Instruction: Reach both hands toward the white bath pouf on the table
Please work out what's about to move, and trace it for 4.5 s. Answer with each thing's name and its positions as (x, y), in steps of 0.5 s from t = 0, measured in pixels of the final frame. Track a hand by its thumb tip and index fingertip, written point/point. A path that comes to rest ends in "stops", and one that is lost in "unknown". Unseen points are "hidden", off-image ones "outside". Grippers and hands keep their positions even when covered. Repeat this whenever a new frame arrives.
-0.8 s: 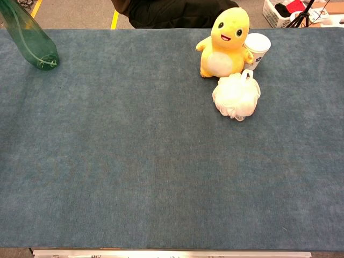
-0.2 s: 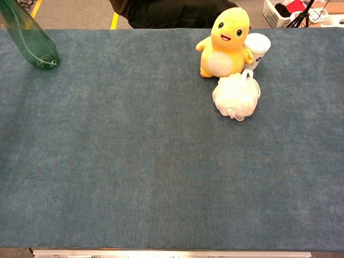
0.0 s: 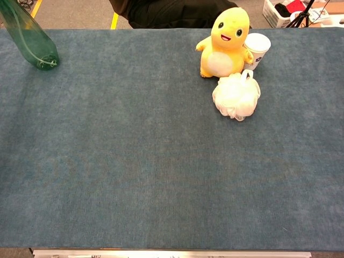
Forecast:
left robot hand: outside (42, 112)/(56, 90) (76, 111)/(90, 98) (109, 110)/(120, 104) (134, 119)/(143, 103) (144, 116)/(151, 94) (150, 112)/(156, 93) (152, 111)/(157, 92) (155, 112)/(160, 94) (155, 109)/(161, 94)
right robot hand: outside (314, 127)/(312, 85) (288, 127)/(281, 91) (263, 126)/(259, 95) (245, 124)/(245, 94) (230, 118)/(231, 90) (210, 119)/(212, 92) (204, 120)/(207, 94) (207, 120)/(210, 95) (202, 120)/(203, 96)

